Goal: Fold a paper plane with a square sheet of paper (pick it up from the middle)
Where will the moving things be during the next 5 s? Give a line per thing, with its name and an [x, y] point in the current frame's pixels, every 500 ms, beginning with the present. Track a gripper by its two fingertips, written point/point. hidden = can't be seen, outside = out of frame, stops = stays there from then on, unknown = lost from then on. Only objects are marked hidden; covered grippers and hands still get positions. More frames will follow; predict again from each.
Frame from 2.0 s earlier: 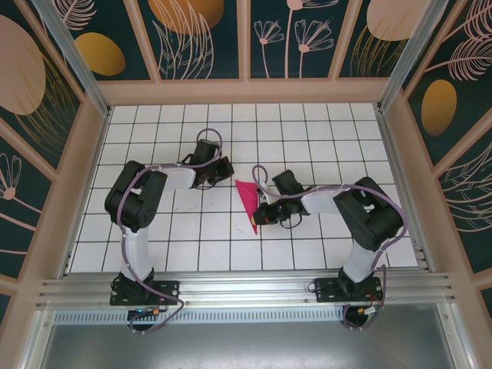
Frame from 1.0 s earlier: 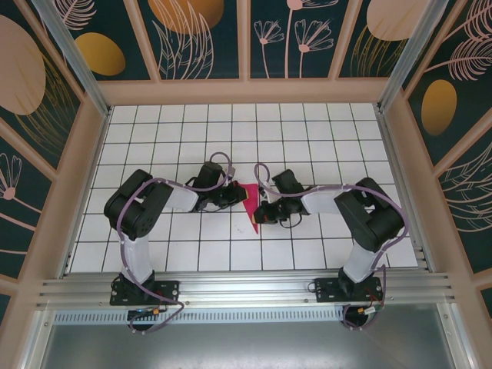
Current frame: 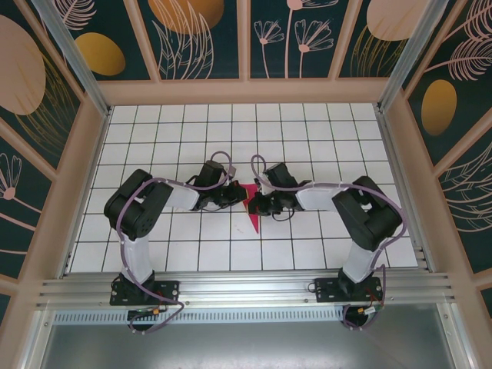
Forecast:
robot's left gripper: [247, 196]/[247, 196] [247, 196]/[247, 196] [247, 196]/[247, 196] [247, 196]/[247, 196] [247, 196]/[247, 196] [246, 196]/[246, 196] [246, 196]/[246, 196] [234, 181]/[243, 178] [232, 191]/[245, 187] [232, 193]/[247, 190] [233, 192]/[233, 192]
robot's right gripper: [248, 211]/[249, 212] [251, 222]/[251, 222] [254, 232]/[255, 232] [256, 234]/[256, 234] [249, 215]/[249, 215] [249, 218]/[249, 218] [255, 231]/[256, 231] [268, 206]/[273, 206] [278, 198]/[287, 201] [277, 199]/[286, 202] [262, 201]/[270, 204]

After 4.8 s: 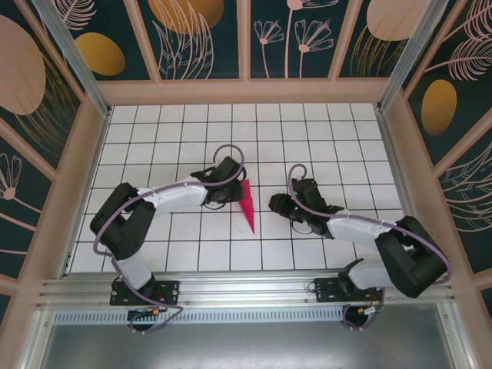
red folded paper plane: [246, 201] [247, 201] [246, 202] [246, 202] [245, 203] [245, 204] [246, 204] [249, 201] [254, 196] [257, 193] [260, 191]
robot's left gripper: [232, 194]/[238, 193] [230, 194]/[234, 193] [233, 189]/[248, 187] [230, 195]/[234, 194] [232, 195]/[232, 195] [231, 199]/[231, 199] [231, 198]/[231, 198] [229, 197]/[232, 197] [216, 188]/[228, 185] [212, 191]/[224, 187] [212, 191]/[224, 187]
robot's right gripper: [272, 202]/[280, 205] [253, 200]/[262, 202] [262, 198]/[272, 201] [252, 200]/[262, 203] [246, 204]/[256, 205] [240, 210]/[248, 210] [243, 212]/[249, 211] [248, 210]/[248, 209] [261, 189]/[262, 189] [262, 194]/[265, 194] [262, 194]/[266, 194]

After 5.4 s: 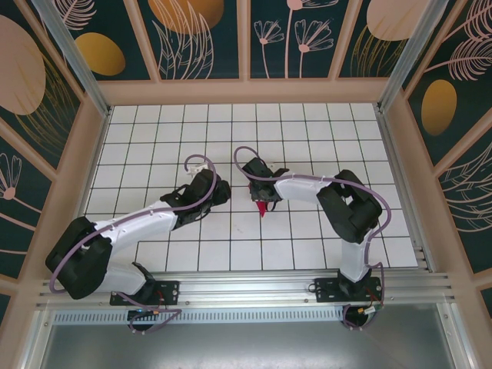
red folded paper plane: [259, 191] [266, 188] stops
robot's left gripper: [213, 191]/[225, 187] [214, 190]/[226, 187] [213, 189]/[225, 186] [212, 188]/[224, 185] [212, 188]/[224, 184] [211, 187]/[223, 183] [211, 186]/[223, 182] [209, 184]/[221, 180] [190, 179]/[213, 172] [140, 180]/[168, 168] [116, 186]/[143, 172]
robot's right gripper: [261, 193]/[266, 193] [268, 191]/[271, 191] [273, 194]/[276, 194] [272, 194]/[276, 194] [271, 194]/[275, 194] [270, 194]/[275, 194] [268, 194]/[275, 194] [262, 189]/[275, 188] [291, 160]/[311, 164] [343, 175]/[363, 183] [337, 166]/[355, 169]

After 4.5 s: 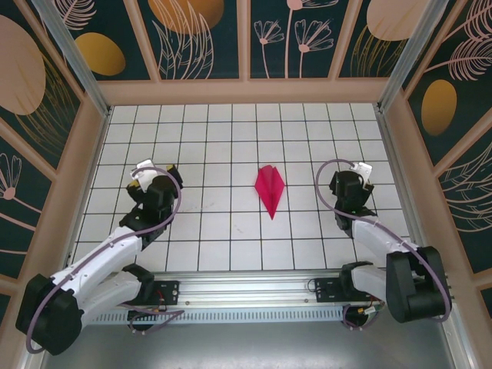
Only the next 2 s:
robot's left gripper: [139, 180]/[167, 168] [116, 186]/[143, 173] [127, 173]/[155, 166] stops
robot's right gripper: [343, 175]/[363, 183] [337, 166]/[356, 170] stops

